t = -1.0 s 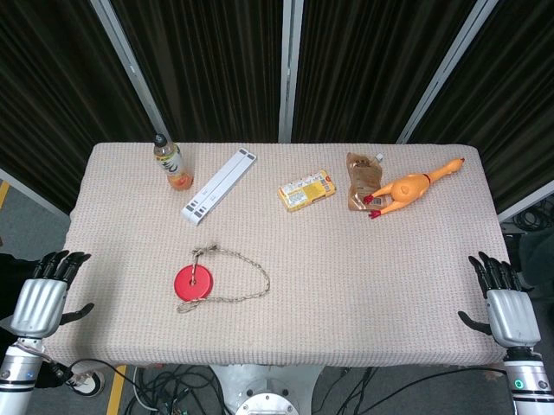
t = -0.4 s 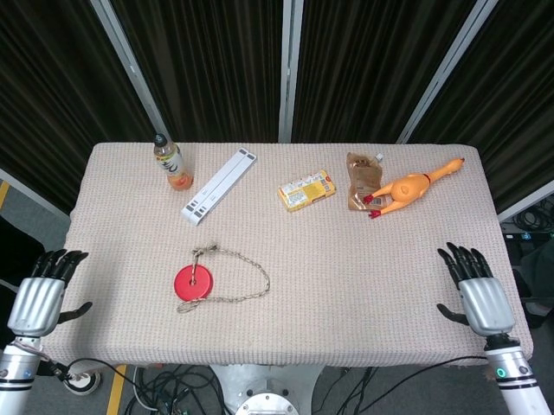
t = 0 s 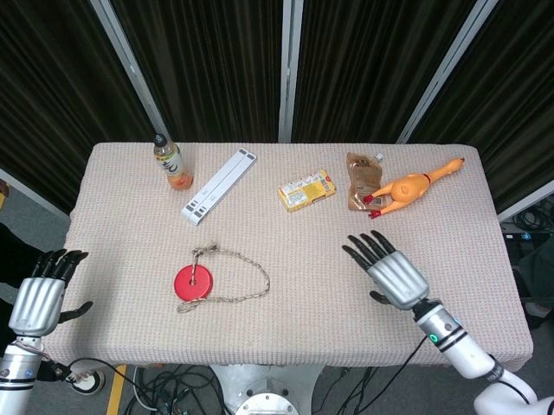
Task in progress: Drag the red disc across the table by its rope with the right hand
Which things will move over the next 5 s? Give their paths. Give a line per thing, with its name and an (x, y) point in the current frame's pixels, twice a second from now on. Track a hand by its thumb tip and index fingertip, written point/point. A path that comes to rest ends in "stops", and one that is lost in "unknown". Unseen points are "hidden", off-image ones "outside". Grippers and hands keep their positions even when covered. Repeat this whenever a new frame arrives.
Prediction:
red disc: (193, 283) (193, 283) (193, 283) (193, 283) (193, 283) (193, 283) (193, 283) (211, 280) (249, 274) (324, 267) (380, 265)
braided beige rope: (222, 278) (222, 278) (222, 278) (223, 278) (226, 279) (228, 279) (231, 278) (254, 273) (301, 266) (384, 264) (445, 264)
left robot hand: (93, 303)/(87, 253) (83, 304)/(76, 255) (73, 303)/(63, 254) (72, 304)/(61, 254) (70, 304)/(59, 255) (68, 305)/(58, 257) (69, 306)/(59, 257) (72, 306)/(63, 257) (77, 305)/(69, 256) (83, 305)/(78, 256) (86, 306)/(82, 257)
right robot hand: (370, 293)/(343, 246) (301, 297)/(260, 269) (288, 303)/(249, 279) (286, 304)/(249, 280) (285, 302)/(251, 279) (284, 300)/(253, 279) (277, 289)/(260, 274) (299, 275)/(290, 263) (356, 261)/(347, 248) (440, 264)/(435, 251) (518, 267)/(513, 253)

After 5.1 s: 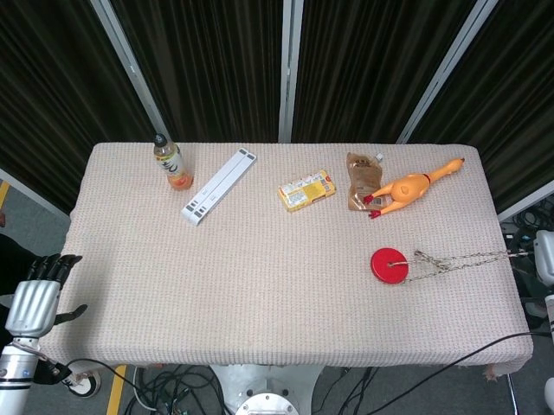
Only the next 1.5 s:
braided beige rope: (456, 265) (422, 256) (394, 252) (384, 245)
right robot hand: (533, 268)/(528, 253) (435, 242)/(432, 229) (383, 255)/(375, 234) (426, 281)/(425, 221)

